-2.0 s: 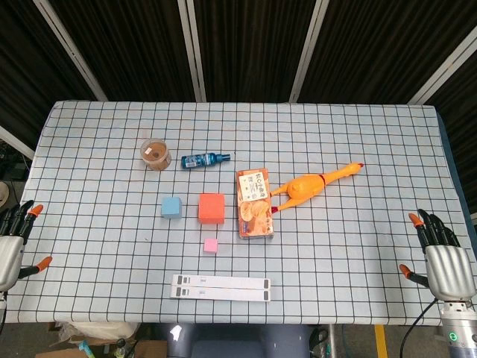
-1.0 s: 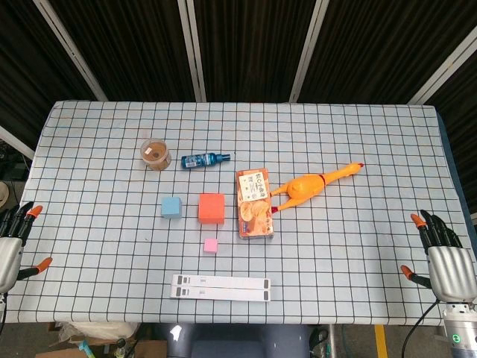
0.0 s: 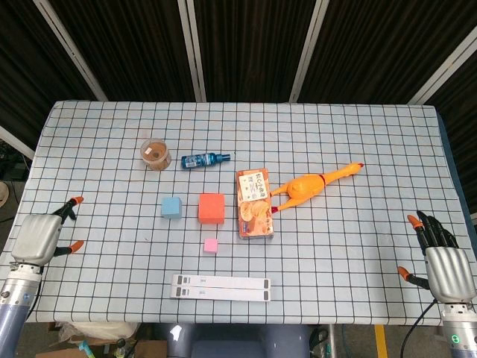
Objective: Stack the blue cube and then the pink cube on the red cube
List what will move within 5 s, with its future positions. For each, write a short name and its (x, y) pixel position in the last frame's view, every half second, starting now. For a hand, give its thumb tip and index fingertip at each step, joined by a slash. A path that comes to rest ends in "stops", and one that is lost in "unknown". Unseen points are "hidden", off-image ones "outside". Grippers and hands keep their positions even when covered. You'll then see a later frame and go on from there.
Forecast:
blue cube: (171, 208) (171, 208) (171, 208) (171, 208) (171, 208) (171, 208) (171, 208) (173, 208) (174, 209) (176, 207) (189, 201)
left robot hand: (83, 242)/(82, 198) (112, 235)/(117, 197) (150, 230)/(154, 196) (168, 222)/(170, 193) (166, 222)/(169, 192) (170, 222)/(172, 194) (172, 219)/(175, 194) (172, 217)/(175, 195) (173, 217)/(175, 195) (174, 215)/(177, 193) (187, 211)/(191, 187)

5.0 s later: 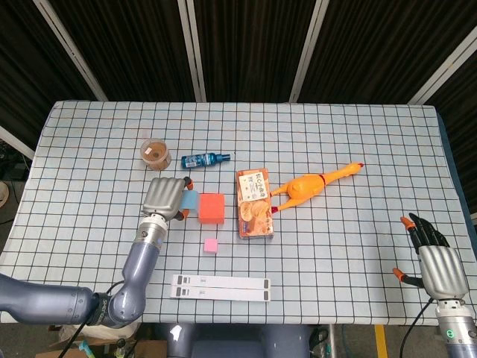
blue cube: (189, 201) (200, 200) (205, 202) (206, 202) stops
left robot hand: (187, 211)/(191, 187) (198, 211)/(202, 186) (202, 213)/(207, 188) (204, 214)/(209, 188) (208, 215)/(213, 189) (207, 215)/(212, 188) (207, 215)/(212, 188) (208, 216)/(213, 187) (208, 216)/(214, 183) (205, 219)/(212, 181) (201, 235)/(208, 201)

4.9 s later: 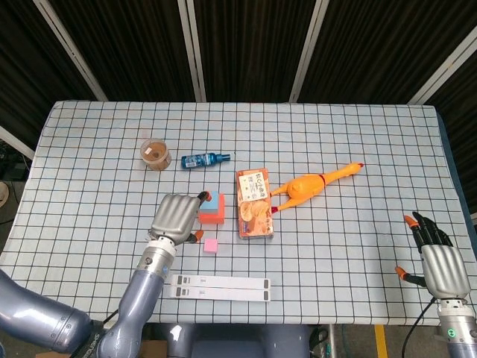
left robot hand: (202, 232)/(209, 198) (195, 245)/(203, 213) (193, 253)/(200, 224) (198, 259)/(205, 230) (202, 259)/(211, 232) (203, 258)/(212, 231) stops

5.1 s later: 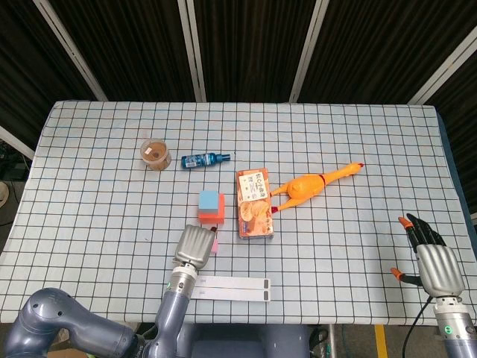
pink cube: (210, 245) (210, 245) (210, 245) (210, 245) (210, 245) (210, 244) (212, 242) (217, 232) (216, 216) (204, 202) (202, 198)
left robot hand: (206, 257)/(215, 233) (206, 257)/(216, 233) (208, 257)/(217, 234) (208, 255)/(216, 235) (208, 253)/(215, 236) (208, 253)/(215, 236) (209, 251)/(216, 233) (212, 242)/(219, 221) (211, 228)/(217, 204) (199, 215)/(205, 190) (197, 211)/(203, 186)

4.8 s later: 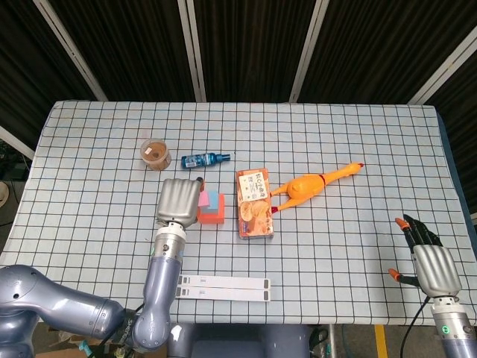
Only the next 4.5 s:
left robot hand: (196, 213)/(202, 187) (198, 208)/(203, 185) (197, 209)/(203, 186) (199, 207)/(205, 185) (198, 208)/(204, 186) (199, 208)/(206, 185) (201, 208)/(208, 184) (201, 206)/(208, 180) (184, 207)/(190, 176) (160, 213)/(165, 176)

